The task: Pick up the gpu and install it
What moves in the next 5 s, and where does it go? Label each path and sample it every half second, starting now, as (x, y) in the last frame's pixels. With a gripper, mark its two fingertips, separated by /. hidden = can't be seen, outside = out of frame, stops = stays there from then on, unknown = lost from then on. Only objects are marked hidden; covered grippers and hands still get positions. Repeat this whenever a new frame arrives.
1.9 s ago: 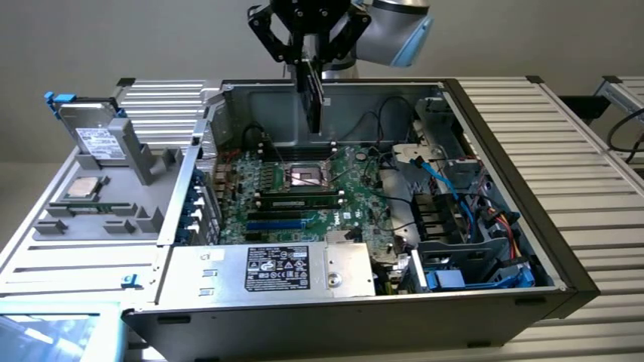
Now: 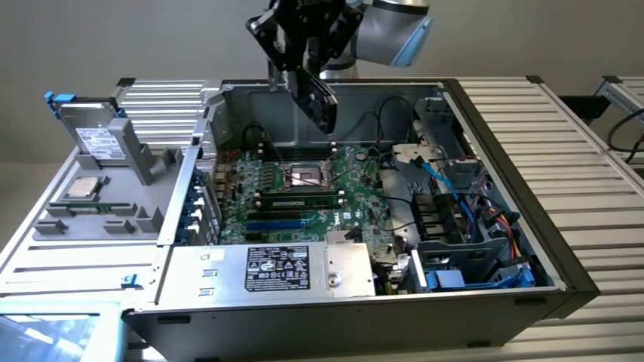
gripper: (309, 87)/(296, 90) (307, 87)/(295, 92) (306, 88)/(295, 93) (305, 89)/(295, 94) (304, 90)/(294, 96) (303, 91)/(294, 97) (302, 92)/(295, 99) (301, 93)/(295, 100) stops

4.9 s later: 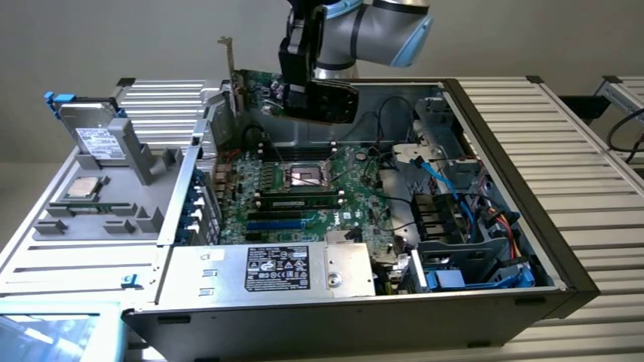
graphics card: (297, 97) (298, 99) (298, 102) (299, 105) (291, 109) (287, 115) (287, 116) (287, 117) stops
gripper: (301, 95)/(298, 103) (302, 98)/(300, 106) (304, 101)/(303, 109) (304, 104)/(304, 111) (295, 108)/(295, 115) (294, 113)/(293, 121) (294, 115)/(293, 123) (294, 115)/(293, 123) (294, 115)/(293, 123) stops

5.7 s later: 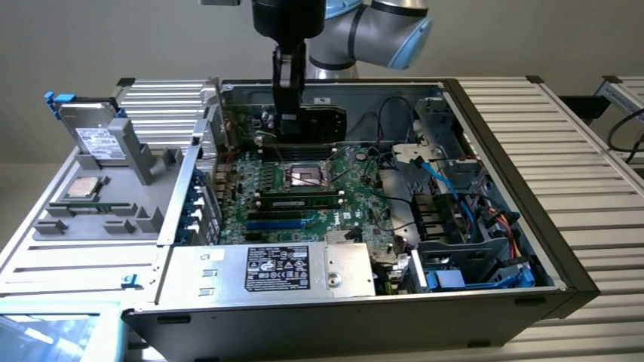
graphics card: (284, 124) (281, 127) (278, 131) (275, 136) (273, 141) (273, 147) (274, 153) (274, 159) (273, 161) stops
gripper: (291, 122)/(290, 130) (288, 124)/(287, 132) (287, 129)/(286, 137) (282, 132)/(281, 141) (281, 138)/(280, 147) (282, 144)/(280, 153) (282, 152)/(281, 160) (281, 156)/(280, 165) (280, 158)/(279, 167) stops

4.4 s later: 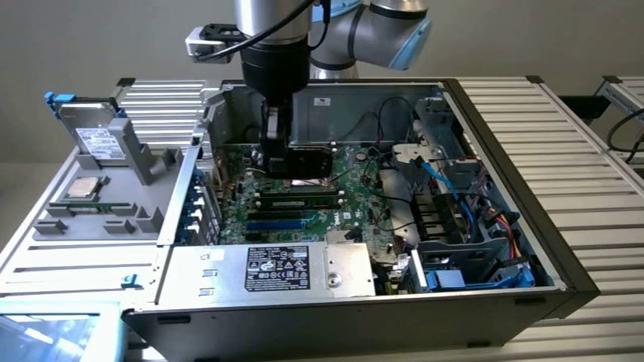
graphics card: (273, 162) (271, 164) (271, 169) (271, 176) (271, 184) (271, 190) (271, 194) (271, 198) (270, 200) stops
gripper: (280, 159)/(279, 168) (280, 161)/(278, 170) (278, 167)/(277, 176) (279, 173)/(278, 183) (279, 181)/(278, 190) (280, 186)/(278, 196) (280, 191)/(279, 201) (280, 196)/(278, 205) (278, 199)/(277, 209) (276, 202)/(275, 212) (275, 204)/(274, 214)

